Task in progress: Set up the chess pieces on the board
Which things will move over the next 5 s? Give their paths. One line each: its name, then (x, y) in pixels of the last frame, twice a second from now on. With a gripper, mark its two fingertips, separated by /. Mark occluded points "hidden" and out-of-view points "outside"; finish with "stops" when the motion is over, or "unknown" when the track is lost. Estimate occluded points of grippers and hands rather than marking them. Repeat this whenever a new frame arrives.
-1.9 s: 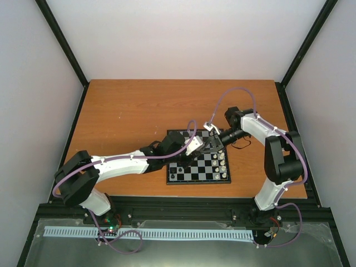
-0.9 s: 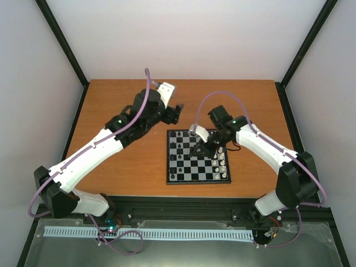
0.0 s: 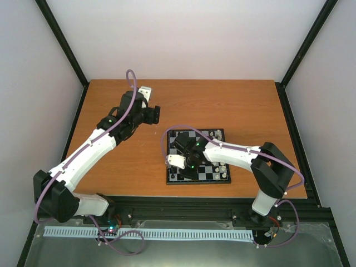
tall black chess piece: hidden hidden hidden hidden (191, 153) hidden hidden hidden hidden (195, 147) (197, 145)
left gripper: (157, 122)/(159, 107) (157, 122)/(160, 107) (157, 122)/(160, 107) (172, 135)/(177, 125) (187, 149)/(194, 144) (187, 153)/(193, 147) (186, 156)/(193, 150) (186, 158)/(192, 153) (187, 158)/(191, 154) (192, 152)/(193, 149) (197, 147)/(196, 144)
right gripper: (180, 174)/(182, 176) (179, 175)/(181, 177) (179, 174)/(181, 177) (198, 157)/(201, 161) (218, 141)/(221, 145) (218, 140)/(221, 145) (218, 141)/(221, 145) (217, 141)/(221, 145) (217, 141)/(221, 145) (213, 140)/(215, 144) (205, 140)/(206, 145)

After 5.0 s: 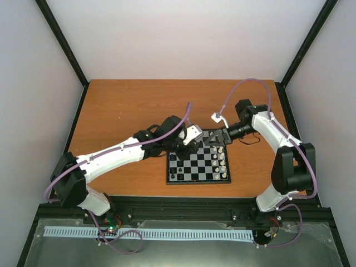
tall black chess piece: (197, 145) (199, 146) (200, 146) (202, 143) (193, 136) (175, 139) (173, 145) (172, 151) stops
left gripper: (197, 147)/(196, 144) (198, 148)/(198, 145) (200, 150)/(199, 144) (191, 134)/(195, 122) (167, 120)/(170, 105) (155, 115)/(156, 99) (155, 114)/(155, 98) (155, 114)/(155, 98) (154, 114)/(155, 98) (154, 114)/(155, 98) (161, 120)/(164, 106)
right gripper: (204, 140)/(206, 145) (201, 143)/(202, 147) (200, 144)/(201, 147) (202, 141)/(204, 143) (192, 134)/(194, 136) (174, 137)/(177, 139) (171, 143)/(174, 145) (171, 148)/(174, 150) (170, 148)/(175, 151) (170, 148)/(175, 151) (181, 135)/(186, 140)

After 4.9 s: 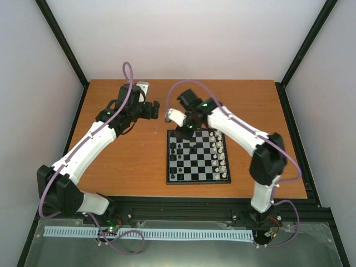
black bishop: (192, 149) (192, 149) hidden hidden hidden hidden hidden hidden (199, 127) (200, 123) (199, 122)
left gripper: (157, 117)/(159, 102) (186, 138)/(193, 129) (189, 143)/(196, 136) (190, 147)/(196, 141) (191, 151)/(197, 147) (192, 151)/(195, 149) (192, 149)/(195, 146) (196, 137)/(197, 134) (198, 126)/(199, 123) (200, 121)/(201, 118) (199, 119)/(200, 116)
right gripper: (175, 134)/(180, 139) (216, 141)/(221, 146) (219, 142)/(223, 147) (218, 141)/(222, 146) (217, 141)/(221, 146) (217, 141)/(221, 146) (217, 140)/(221, 145) (212, 134)/(216, 139) (206, 128)/(209, 133) (198, 123)/(200, 128) (198, 122)/(199, 125)

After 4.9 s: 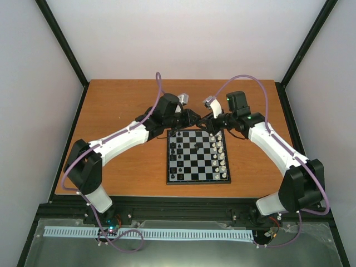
black bishop: (199, 122) (199, 121) (198, 132) hidden hidden hidden hidden hidden hidden hidden hidden
left gripper: (200, 120)/(200, 117) (195, 118)/(196, 113) (178, 111)/(178, 106) (161, 109)/(162, 104) (160, 111)/(161, 106) (160, 111)/(161, 107) (161, 111)/(161, 107) (161, 111)/(162, 107) (162, 112)/(162, 107) (159, 111)/(159, 107) (155, 110)/(155, 106)
right gripper: (197, 122)/(199, 125) (199, 122)/(200, 125) (198, 132)/(199, 135) (193, 152)/(195, 154) (189, 161)/(192, 163) (186, 161)/(191, 164) (185, 159)/(190, 163) (185, 159)/(190, 163) (186, 160)/(189, 162) (182, 155)/(185, 158) (178, 151)/(180, 153)

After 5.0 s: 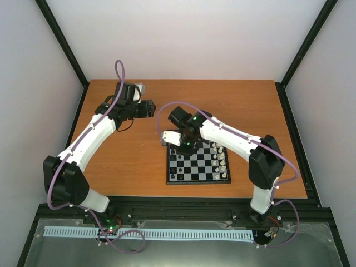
black pawn: (196, 147) hidden hidden (196, 147) (196, 147) (196, 147) hidden hidden (196, 147) (197, 149) (200, 161)
left gripper: (155, 110)/(155, 106) (154, 108)/(154, 104) (155, 108)/(155, 104) (155, 108)/(155, 104) (155, 108)/(155, 104) (155, 108)/(155, 104) (159, 111)/(159, 106) (163, 113)/(164, 108) (166, 113)/(167, 110) (171, 120)/(172, 117) (173, 143)/(175, 139)
right gripper: (177, 151)/(180, 153) (171, 161)/(174, 162) (171, 161)/(174, 163) (171, 162)/(174, 164) (171, 162)/(174, 164) (169, 161)/(175, 164) (181, 150)/(186, 153) (191, 145)/(195, 149) (194, 144)/(199, 148) (196, 148)/(198, 150) (198, 160)/(202, 163)

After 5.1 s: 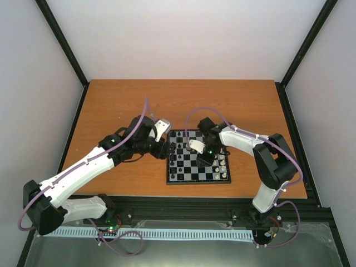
black pawn: (201, 165) (201, 165) hidden hidden hidden hidden (201, 145) (201, 145) (202, 144) (202, 140) (197, 127)
left gripper: (174, 150)/(175, 145) (187, 168)/(190, 164) (197, 170)/(201, 165) (199, 168)/(202, 165) (200, 167)/(202, 165) (199, 167)/(201, 165) (201, 148)/(201, 145) (201, 147)/(200, 144) (201, 147)/(201, 144) (201, 145)/(201, 139) (173, 115)/(177, 100)
right gripper: (199, 163)/(202, 166) (216, 141)/(220, 145) (225, 141)/(229, 146) (226, 141)/(229, 146) (226, 141)/(229, 146) (225, 140)/(229, 145) (211, 134)/(213, 138) (202, 140)/(204, 144) (201, 142)/(203, 145) (202, 139)/(203, 141) (197, 125)/(198, 127)

